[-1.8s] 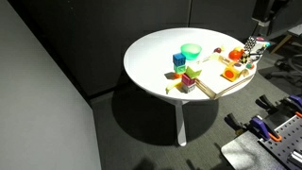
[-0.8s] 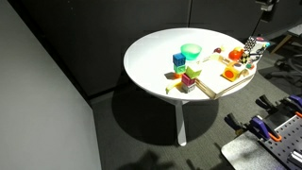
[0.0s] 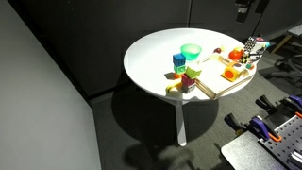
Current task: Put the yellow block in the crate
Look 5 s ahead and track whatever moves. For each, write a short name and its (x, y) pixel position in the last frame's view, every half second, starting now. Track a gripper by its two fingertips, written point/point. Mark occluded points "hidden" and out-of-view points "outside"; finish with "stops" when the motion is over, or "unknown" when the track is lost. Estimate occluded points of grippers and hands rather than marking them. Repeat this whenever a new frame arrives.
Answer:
gripper: (259, 13)/(241, 22) (257, 14)/(240, 22) (256, 17)/(238, 24) (235, 28)/(220, 33) (222, 42)/(209, 48) (214, 52)/(202, 58) (206, 58)/(194, 64) (200, 60)/(188, 66) (197, 62)/(185, 68) stops

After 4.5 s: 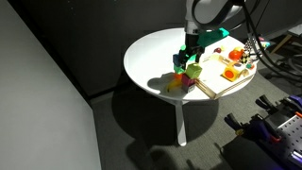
yellow-green block: (193, 71) (193, 71) (193, 71) (194, 71) (200, 67) (215, 59) (229, 60) (234, 68) (229, 76) (220, 82) (214, 84)
gripper: (197, 62)/(185, 68) (198, 62)/(186, 68) (201, 62)/(188, 68) (200, 66)/(191, 71) (204, 63)/(196, 67) (221, 54)/(213, 58) (236, 55)/(228, 58) (242, 63)/(235, 67) (237, 71)/(231, 76) (230, 72)/(225, 77) (229, 69)/(220, 78)

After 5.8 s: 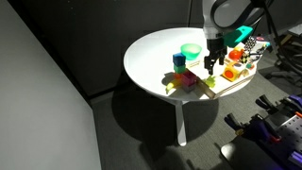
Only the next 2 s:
gripper: (222, 65)/(212, 73) (219, 57)/(207, 65) (223, 43)/(209, 50) (242, 34)/(225, 40) (265, 27)/(249, 35)

